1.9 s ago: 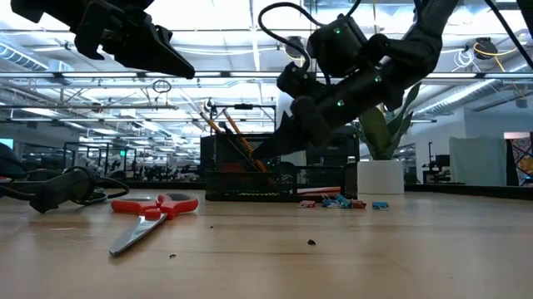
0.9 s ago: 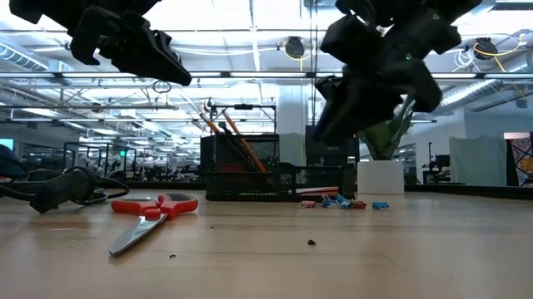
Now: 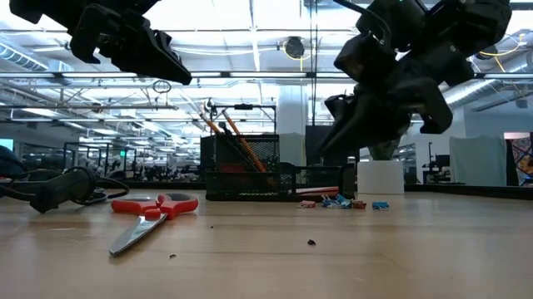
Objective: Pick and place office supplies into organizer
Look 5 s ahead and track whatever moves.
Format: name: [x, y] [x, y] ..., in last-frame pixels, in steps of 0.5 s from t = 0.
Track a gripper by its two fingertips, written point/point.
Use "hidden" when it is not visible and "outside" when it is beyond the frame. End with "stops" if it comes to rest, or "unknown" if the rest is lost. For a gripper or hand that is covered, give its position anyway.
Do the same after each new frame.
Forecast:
robot's left gripper: [194, 80]/[192, 80] [193, 80]/[191, 80] [193, 81]/[191, 81] [193, 81]/[191, 81] [192, 80]/[190, 80] [202, 115]/[200, 116] [218, 151]/[217, 152] [221, 148]/[219, 149] [244, 81]/[242, 83] [231, 74]/[228, 75] [229, 77]/[226, 78]
robot's right gripper: [324, 155]/[319, 154] [313, 187]/[313, 186] [328, 206]/[328, 206] [331, 207]/[331, 207] [306, 141]/[306, 141] [299, 121]/[299, 121] [314, 148]/[314, 148] [317, 148]/[317, 148] [353, 142]/[353, 142] [360, 199]/[360, 199] [347, 200]/[347, 200]

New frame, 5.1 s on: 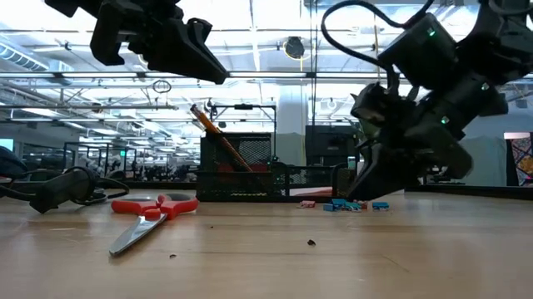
teal binder clip: [352, 205] [357, 207] [361, 209] [361, 209] [374, 211] stops
red binder clip: [361, 204] [372, 207] [381, 208] stops
blue binder clip: [339, 203] [338, 203] [337, 203] [338, 204] [355, 207] stops
robot's left gripper: [229, 78]/[226, 79] [225, 83]/[222, 84] [223, 86]/[220, 87] [222, 88]/[218, 89] [221, 88]/[218, 89] [221, 88]/[218, 89] [222, 88]/[219, 89] [218, 94]/[215, 95] [219, 92]/[216, 93] [222, 96]/[219, 97] [222, 96]/[219, 97]
robot's right gripper: [346, 208]/[346, 208] [360, 218]/[360, 218] [332, 188]/[332, 188] [339, 203]/[339, 203] [345, 193]/[345, 193] [322, 176]/[322, 176] [327, 186]/[327, 186] [368, 179]/[362, 180] [384, 200]/[368, 197] [384, 193]/[367, 193] [383, 211]/[367, 209]

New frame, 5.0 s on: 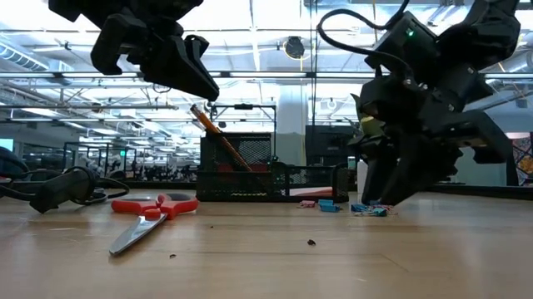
robot's left gripper: [222, 96]/[219, 97] [221, 97]/[218, 98] [221, 97]/[218, 98] [220, 98]/[217, 99] [220, 98]/[217, 99] [220, 98]/[217, 99] [221, 96]/[218, 97] [222, 86]/[219, 87] stops
robot's right gripper: [383, 211]/[367, 209] [382, 220]/[373, 218] [382, 201]/[367, 201] [395, 211]/[378, 210] [402, 218]/[392, 217] [377, 203]/[371, 202] [300, 127]/[298, 128] [265, 116]/[265, 117] [235, 157]/[235, 157] stops

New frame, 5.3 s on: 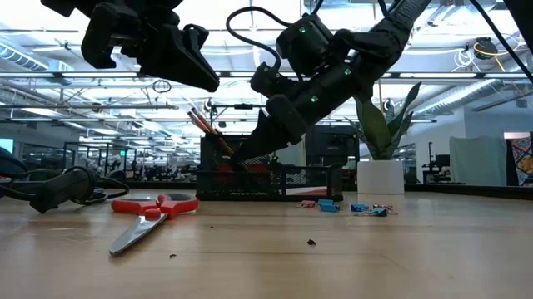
robot's right gripper: [232, 160]/[236, 160] [238, 165]/[243, 160] [238, 155]/[243, 146] [240, 156]/[244, 150] [242, 154]/[245, 151] [240, 156]/[248, 148] [258, 104]/[258, 102] [320, 100]/[320, 100] [354, 137]/[354, 137] [366, 153]/[366, 153] [362, 147]/[354, 148]

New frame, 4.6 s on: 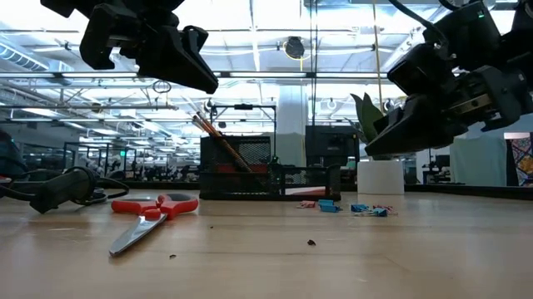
teal binder clip: [377, 212] [377, 212] [374, 207] [359, 203] [343, 206] stops
robot's left gripper: [221, 88]/[218, 89] [221, 90]/[218, 91] [221, 90]/[218, 91] [220, 90]/[217, 91] [219, 92]/[215, 93] [219, 92]/[215, 93] [233, 83]/[230, 84] [292, 98]/[288, 100] [326, 153]/[320, 154] [363, 154]/[339, 163] [362, 147]/[337, 154]
robot's right gripper: [366, 153]/[366, 153] [364, 149]/[353, 151] [395, 172]/[372, 176] [371, 210]/[354, 209] [366, 197]/[351, 198] [354, 185]/[344, 189] [349, 173]/[335, 174] [348, 90]/[347, 91] [375, 60]/[374, 60] [385, 61]/[384, 61] [385, 63]/[385, 63]

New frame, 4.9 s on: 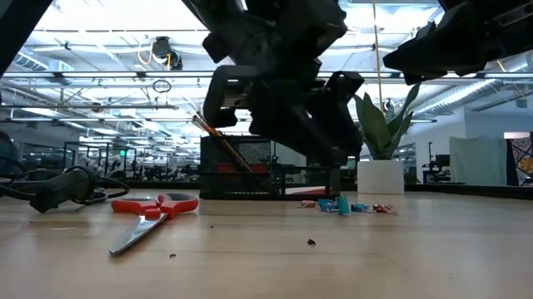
robot's left gripper: [361, 150]/[333, 158] [361, 197]/[338, 205] [354, 201]/[331, 209] [350, 213]/[331, 219] [340, 218]/[336, 219] [323, 158]/[322, 158] [296, 139]/[294, 140] [259, 164]/[259, 164] [241, 189]/[241, 189] [247, 183]/[243, 190] [254, 174]/[251, 180]

